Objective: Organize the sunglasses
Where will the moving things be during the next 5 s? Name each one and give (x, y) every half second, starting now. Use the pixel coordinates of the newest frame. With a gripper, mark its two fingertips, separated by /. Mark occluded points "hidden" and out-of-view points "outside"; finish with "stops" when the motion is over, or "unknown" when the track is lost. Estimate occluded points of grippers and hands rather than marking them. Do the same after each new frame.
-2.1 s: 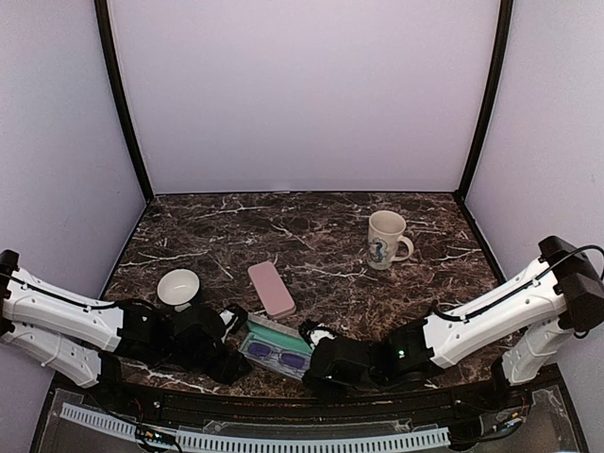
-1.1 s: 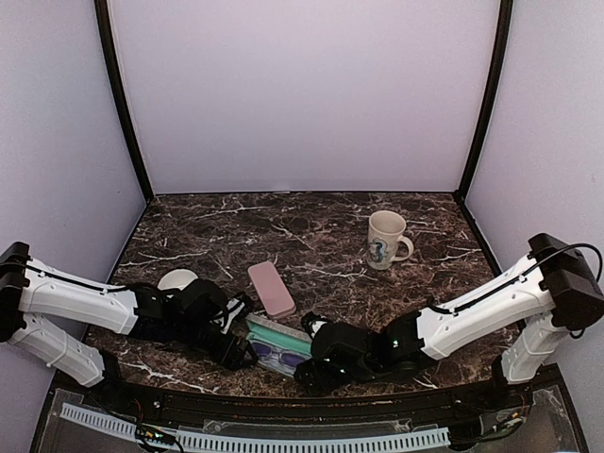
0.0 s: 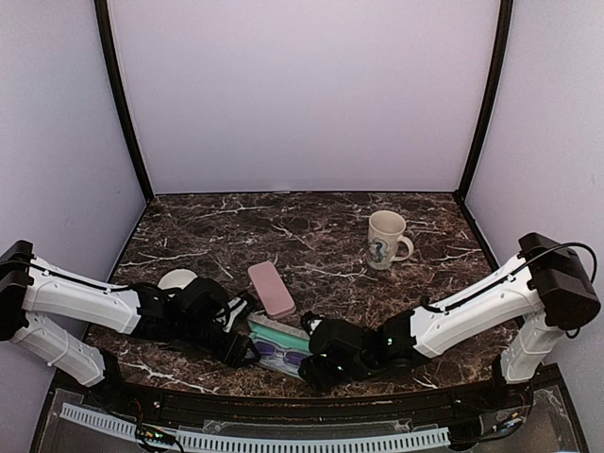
grey glasses case with teal lining: (282, 346) (282, 347) (282, 347) (285, 347) (287, 348) (288, 349) (292, 350) (294, 352) (294, 353) (294, 354) (287, 353)
robot's left gripper: (242, 348)/(259, 358) (242, 346)/(259, 356) (236, 350)/(254, 362) (244, 349)/(260, 358) (247, 349)/(264, 358) (244, 349)/(264, 362) (255, 347)/(274, 361) (255, 347)/(275, 362) (255, 347)/(276, 361) (254, 347)/(277, 360) (250, 349)/(273, 361)
robot's right gripper: (300, 372)/(322, 361) (303, 372)/(333, 356) (304, 342)/(328, 329) (298, 342)/(313, 332) (296, 343)/(309, 334) (296, 343)/(309, 334) (296, 344)/(308, 335) (297, 343)/(306, 336) (295, 346)/(303, 339) (293, 349)/(301, 342) (290, 353)/(297, 346)

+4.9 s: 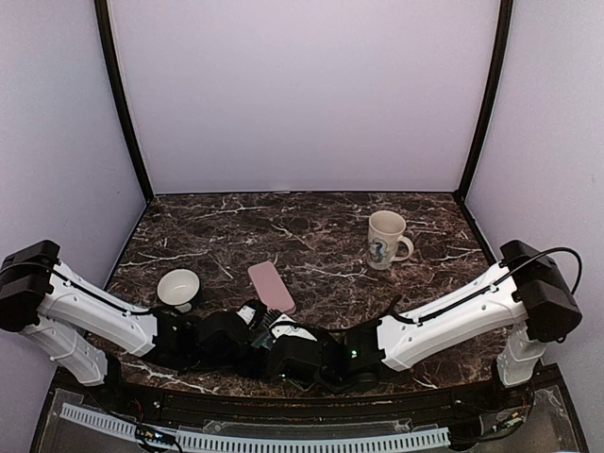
grey glasses case with teal lining: (288, 353) (282, 355) (278, 357) (277, 360) (276, 362) (275, 359) (277, 346) (278, 341) stops
robot's left gripper: (252, 348)/(275, 360) (242, 355)/(265, 368) (245, 359)/(262, 369) (250, 365)/(265, 377) (236, 367)/(253, 381) (212, 327)/(239, 337) (204, 312)/(234, 321) (180, 265)/(215, 267) (157, 225)/(194, 228) (145, 225)/(182, 228) (146, 226)/(184, 229)
robot's right gripper: (290, 353)/(298, 346) (278, 355)/(286, 348) (274, 358)/(282, 350) (266, 375)/(279, 363) (264, 387)/(288, 364) (288, 392)/(318, 365) (304, 363)/(335, 342) (350, 297)/(387, 286) (406, 234)/(447, 232) (423, 219)/(464, 219) (419, 221)/(461, 220)

